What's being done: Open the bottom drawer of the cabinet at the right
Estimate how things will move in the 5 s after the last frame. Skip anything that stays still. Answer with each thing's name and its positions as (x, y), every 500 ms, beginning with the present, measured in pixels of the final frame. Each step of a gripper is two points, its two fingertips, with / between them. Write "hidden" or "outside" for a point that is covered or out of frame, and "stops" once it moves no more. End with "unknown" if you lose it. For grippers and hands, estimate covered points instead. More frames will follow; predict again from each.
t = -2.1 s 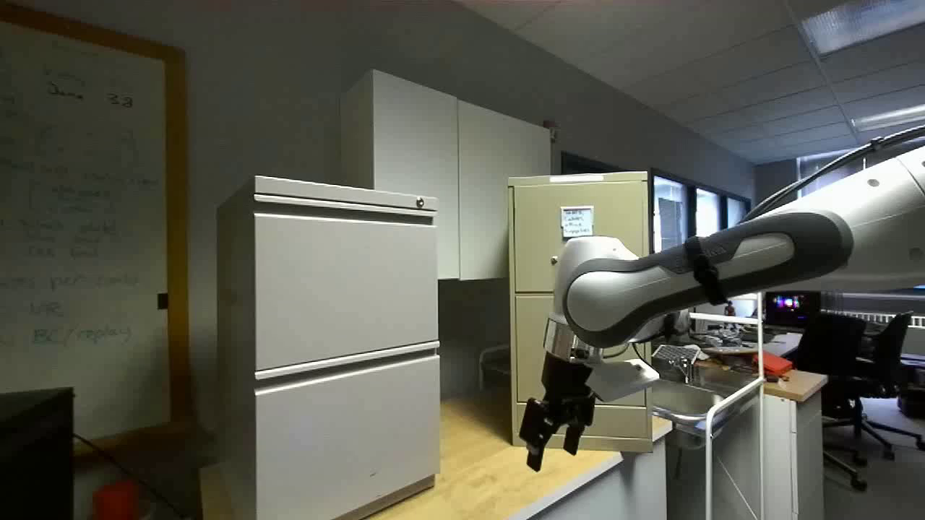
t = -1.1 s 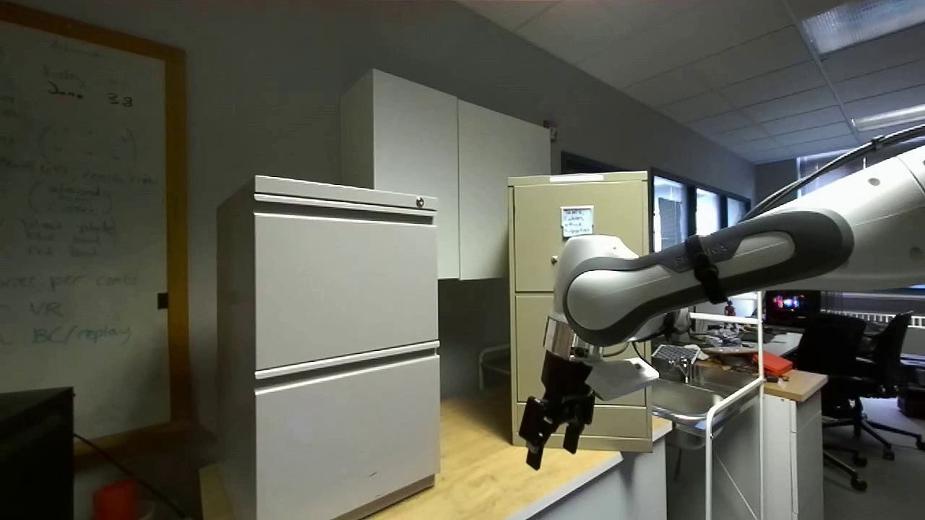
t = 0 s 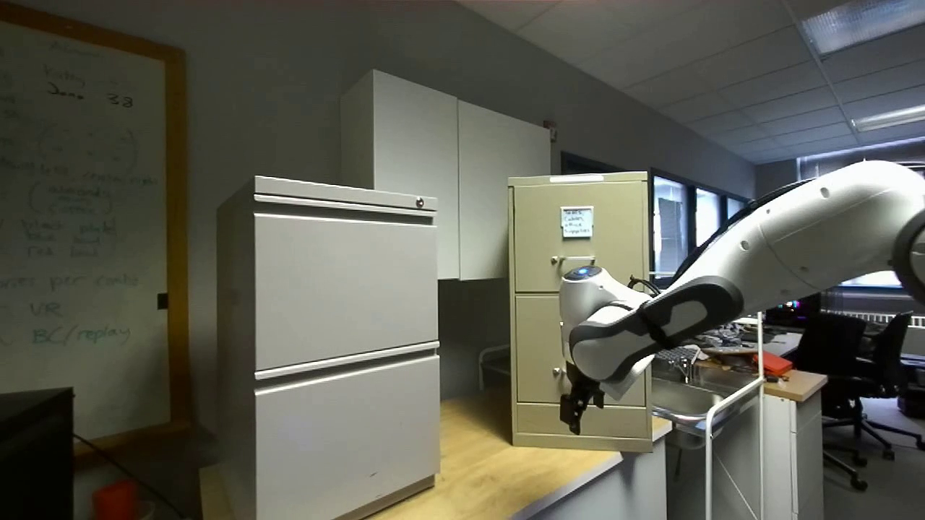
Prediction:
gripper: (599, 407)/(577, 432) (590, 375)/(569, 396) (587, 344)/(568, 365) (568, 339)/(551, 360) (567, 352)/(551, 371) (578, 372)/(561, 390) (579, 373)/(565, 386) (578, 373)/(571, 379) stops

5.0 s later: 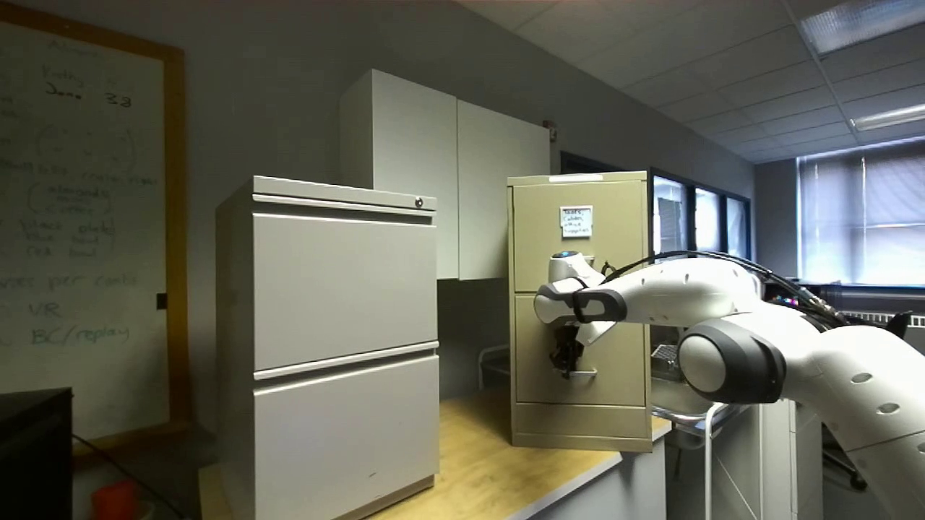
gripper: (573, 373)/(567, 379) (569, 374)/(564, 379) (569, 374)/(564, 379) (568, 373)/(564, 380) (568, 373)/(563, 380) (572, 372)/(569, 380) (566, 419)/(563, 430) (567, 472)/(560, 490) (578, 439)/(552, 460) (571, 385)/(545, 400) (573, 349)/(549, 363)

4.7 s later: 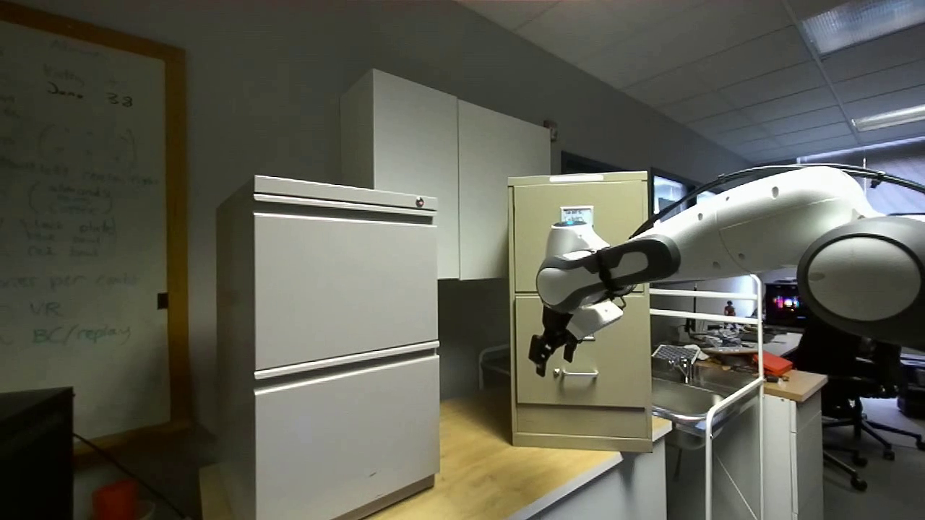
gripper: (568, 361)/(542, 374) (579, 350)/(555, 363) (580, 354)/(557, 369) (571, 356)/(552, 373) (573, 370)/(558, 389) (575, 375)/(562, 391) (574, 375)/(568, 382) stops

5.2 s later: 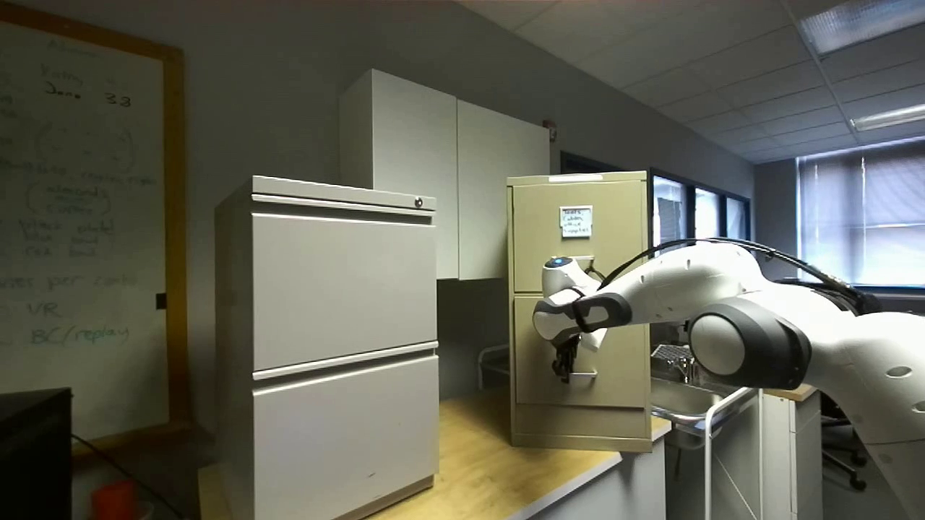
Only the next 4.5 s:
beige metal file drawer: (581, 351) (583, 354) (584, 358) (590, 367) (595, 376) stops
gripper: (570, 375)/(567, 382) (571, 378)/(569, 385) (575, 385)/(573, 393) (580, 396)/(580, 405) (586, 408)/(586, 419) (589, 415)/(589, 428) (590, 418)/(591, 450) (590, 417)/(587, 450) (587, 415)/(577, 447) (571, 408)/(555, 434)

